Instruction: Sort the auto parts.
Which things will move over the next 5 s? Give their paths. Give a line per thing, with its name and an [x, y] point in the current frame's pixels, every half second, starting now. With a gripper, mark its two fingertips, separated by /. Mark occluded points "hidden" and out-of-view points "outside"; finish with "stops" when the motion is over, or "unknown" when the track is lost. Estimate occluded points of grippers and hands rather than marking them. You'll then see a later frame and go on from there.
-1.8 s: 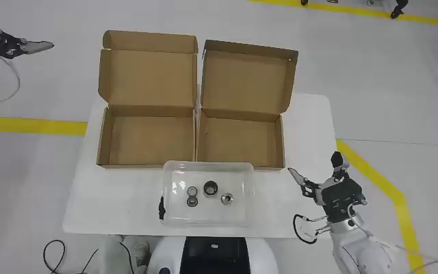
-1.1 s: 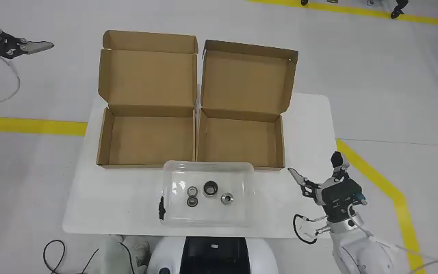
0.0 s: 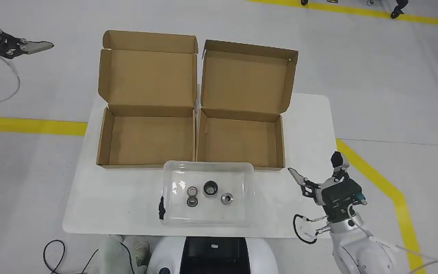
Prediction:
right gripper: [288, 168]/[336, 152] [279, 169]/[325, 148] [256, 173]/[295, 147] [235, 179]/[266, 148] [220, 193]/[242, 154] [208, 202]/[219, 162] [204, 204]/[208, 170] [207, 205]/[210, 175] [207, 199]/[209, 178] [207, 194]/[208, 177] [203, 179]/[207, 161]

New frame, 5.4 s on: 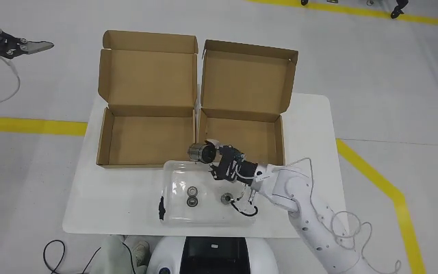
large dark metal sleeve: [202, 153] [201, 130] [201, 108] [199, 94] [204, 110] [211, 126] [214, 133] [216, 137] stops
right gripper: [199, 161]/[207, 141] [197, 141]/[207, 117] [194, 121]/[208, 92] [192, 108]/[207, 77] [197, 121]/[209, 96] [202, 134]/[213, 114] [205, 138]/[216, 123] [209, 141]/[219, 129] [209, 142]/[220, 127] [201, 140]/[219, 116] [200, 169]/[210, 137]

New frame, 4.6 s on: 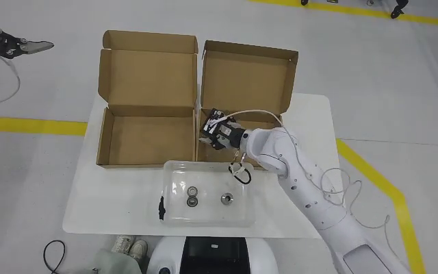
small silver metal sleeve: [227, 199] [227, 199] hidden hidden hidden hidden hidden [204, 182] [185, 160] [184, 126] [186, 96]
right gripper: [199, 139]/[219, 114] [201, 176]/[208, 143] [209, 208]/[211, 174] [220, 210]/[222, 185] [224, 209]/[226, 186] [223, 205]/[225, 190] [217, 198]/[220, 183] [202, 189]/[206, 174] [181, 167]/[186, 150] [178, 135]/[184, 114] [178, 107]/[187, 81]

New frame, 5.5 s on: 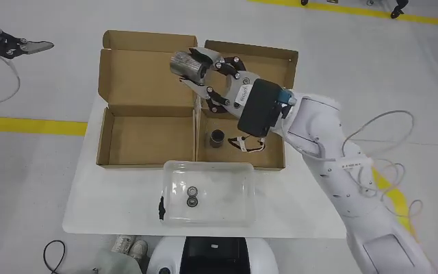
small silver metal sleeve: [188, 66] [200, 89] [219, 116] hidden hidden hidden hidden [233, 143] stops
right gripper: [179, 79]/[190, 48] [192, 99]/[202, 74] [212, 122]/[222, 105] [226, 137]/[236, 125] [229, 145]/[239, 135] [228, 146]/[238, 136] [224, 145]/[239, 130] [217, 150]/[232, 130] [202, 164]/[214, 140] [187, 179]/[197, 149] [186, 188]/[193, 161]

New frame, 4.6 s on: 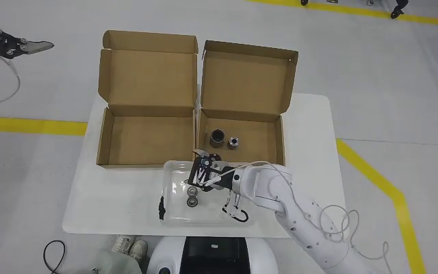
right gripper: [184, 182]/[193, 151] [186, 190]/[193, 163] [188, 199]/[192, 176] [190, 208]/[192, 188] [192, 207]/[194, 188] [193, 206]/[197, 188] [194, 205]/[199, 188] [193, 206]/[197, 185] [192, 205]/[196, 182] [190, 200]/[194, 180] [185, 186]/[190, 168]

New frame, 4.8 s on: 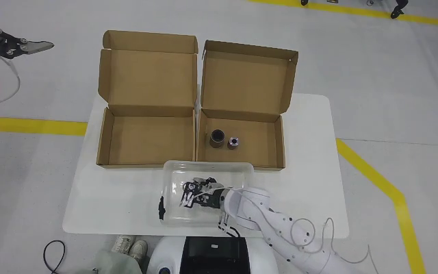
dark roller bearing: hidden hidden hidden [172, 111] [169, 100] [165, 89] [169, 115] [172, 133] hidden hidden hidden
right gripper: [188, 196]/[193, 179] [180, 170]/[185, 152] [173, 144]/[178, 124] [165, 121]/[171, 99] [161, 111]/[168, 86] [157, 101]/[165, 73] [163, 124]/[170, 102] [167, 141]/[172, 123] [166, 147]/[170, 133] [163, 147]/[166, 135] [160, 145]/[164, 131]

